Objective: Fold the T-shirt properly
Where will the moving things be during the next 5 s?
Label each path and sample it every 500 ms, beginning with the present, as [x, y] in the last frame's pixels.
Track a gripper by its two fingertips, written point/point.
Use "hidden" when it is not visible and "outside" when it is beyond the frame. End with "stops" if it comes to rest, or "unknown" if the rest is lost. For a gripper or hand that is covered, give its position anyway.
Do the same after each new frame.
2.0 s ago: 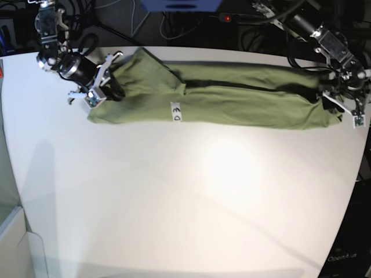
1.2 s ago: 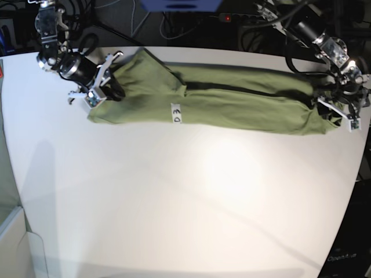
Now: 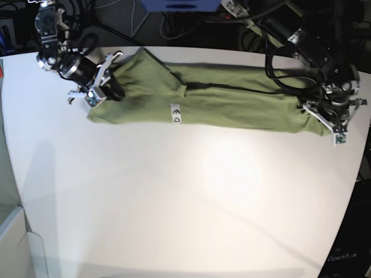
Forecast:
green T-shirt: [211, 97] [202, 96] [191, 95] [188, 95] [184, 95] [181, 94] [180, 94] [179, 94] [174, 93] [172, 96] [170, 99]
robot's left gripper: [330, 121]/[327, 121] [307, 123]/[304, 122] [264, 120]/[260, 118] [243, 117]/[240, 115] [216, 113]/[213, 111] [213, 121]/[195, 107] [226, 122]/[223, 120] [239, 111]/[237, 110] [214, 104]/[211, 103] [234, 106]/[232, 105] [230, 108]/[228, 107]
robot's right gripper: [121, 99]/[118, 101] [122, 99]/[119, 101] [122, 99]/[119, 101] [122, 99]/[119, 101] [122, 98]/[119, 101] [122, 98]/[119, 100] [122, 97]/[119, 99] [122, 97]/[119, 100] [122, 98]/[119, 100] [117, 105]/[114, 107] [102, 113]/[99, 116]

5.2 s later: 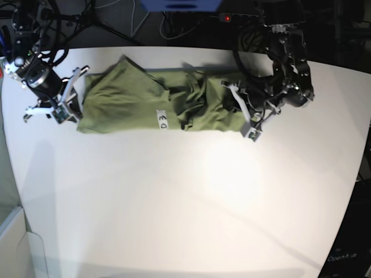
robot's right gripper: [84, 121]/[80, 124] [93, 110]/[73, 115] [96, 87]/[76, 89] [102, 81]/[83, 82] [114, 77]/[100, 79] [121, 72]/[107, 74] [126, 74]/[123, 75] [117, 97]/[114, 98] [121, 84]/[113, 86] [118, 76]/[111, 78] [122, 69]/[114, 71]

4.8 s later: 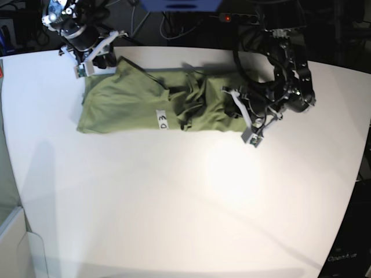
robot's right gripper: [115, 69]/[107, 71] [130, 67]/[116, 70] [130, 71]/[116, 75] [122, 77]/[120, 77] [117, 91]/[115, 92] [125, 99]/[121, 101] [118, 86]/[112, 88] [121, 77]/[114, 80] [121, 76]/[115, 79] [122, 74]/[104, 81] [128, 70]/[110, 76]

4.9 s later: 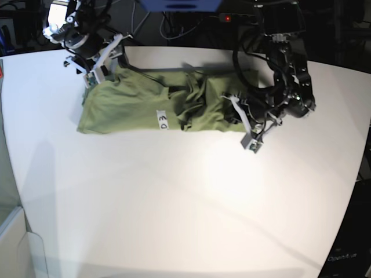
robot's right gripper: [128, 70]/[110, 76] [119, 76]/[118, 77] [116, 92]/[115, 92] [133, 123]/[132, 124] [134, 110]/[129, 113] [149, 93]/[122, 105] [127, 98]/[97, 110] [104, 109]/[74, 120] [105, 106]/[76, 114] [106, 113]/[79, 120] [102, 115]/[100, 115]

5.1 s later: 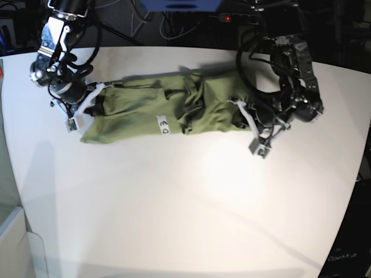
green T-shirt: [173, 105] [173, 105] [170, 105] [173, 105] [187, 105] [195, 108] [201, 104] stops
robot's left gripper: [237, 123]/[234, 122] [286, 113]/[284, 113] [259, 110]/[257, 110] [244, 117]/[242, 116] [239, 117]/[238, 116] [239, 117]/[238, 117] [240, 118]/[238, 118] [240, 119]/[238, 118] [249, 119]/[248, 119] [275, 114]/[273, 113] [285, 112]/[283, 111]
robot's right gripper: [102, 115]/[99, 115] [102, 115]/[100, 115] [96, 115]/[94, 115] [124, 109]/[121, 111] [160, 112]/[157, 114] [199, 112]/[197, 114] [231, 98]/[229, 102] [236, 95]/[234, 99] [233, 100]/[231, 104] [235, 83]/[222, 111] [230, 92]/[221, 114]

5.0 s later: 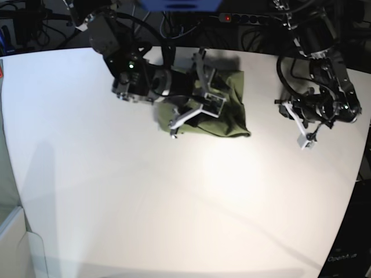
green T-shirt: [202, 102] [202, 102] [201, 102] [201, 103] [201, 103] [200, 102] [193, 101] stops
robot's left gripper: [285, 112]/[283, 111] [284, 108]/[283, 108] [284, 107]/[282, 106] [284, 105]/[283, 104] stops
robot's right gripper: [230, 92]/[221, 114] [208, 135]/[208, 135] [212, 123]/[212, 123] [212, 124]/[212, 124] [214, 120]/[214, 120] [208, 120]/[207, 120] [194, 142]/[193, 142] [205, 109]/[205, 109] [217, 89]/[217, 90] [222, 77]/[222, 78] [207, 73]/[206, 74]

